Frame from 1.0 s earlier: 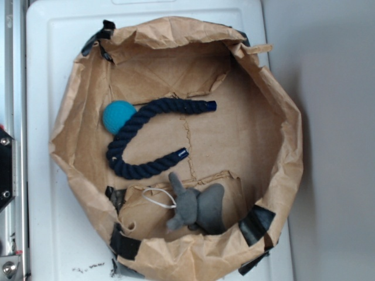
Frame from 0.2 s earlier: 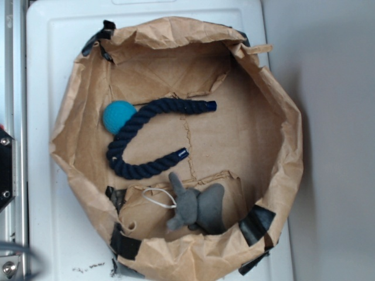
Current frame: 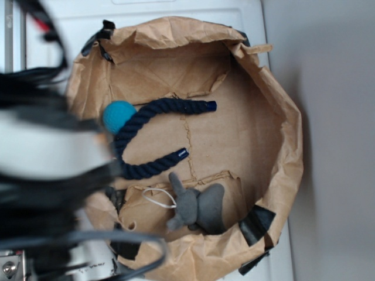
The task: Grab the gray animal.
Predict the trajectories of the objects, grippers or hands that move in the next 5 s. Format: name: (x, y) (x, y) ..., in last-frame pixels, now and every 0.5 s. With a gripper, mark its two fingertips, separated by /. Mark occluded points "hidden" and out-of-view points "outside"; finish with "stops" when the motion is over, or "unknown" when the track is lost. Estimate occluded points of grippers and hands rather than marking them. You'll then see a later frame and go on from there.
gray plush animal: (199, 207) (199, 207) (199, 207) (199, 207) (199, 207) (170, 218) (165, 222) (171, 222) stops
black robot gripper: (26, 181)/(26, 120) (192, 179)/(192, 114) (202, 179)/(202, 114) (219, 156)/(202, 100) (206, 172)/(196, 117) (150, 191)/(149, 136) (133, 197)/(132, 142) (133, 198)/(130, 143) (137, 193)/(137, 138) (147, 179)/(156, 123) (131, 177)/(149, 123)

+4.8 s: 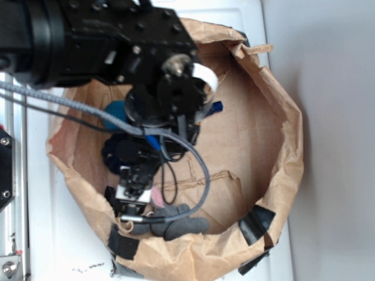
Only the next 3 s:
gray plush animal: (173, 222) (173, 222) (176, 226) (176, 226) (181, 227) (187, 227) (198, 217)
black robot gripper: (143, 170)/(164, 117) (113, 187)/(127, 133) (135, 218)/(138, 163) (154, 226)/(159, 172) (170, 233)/(178, 183) (182, 235)/(188, 194) (206, 219)/(219, 190)

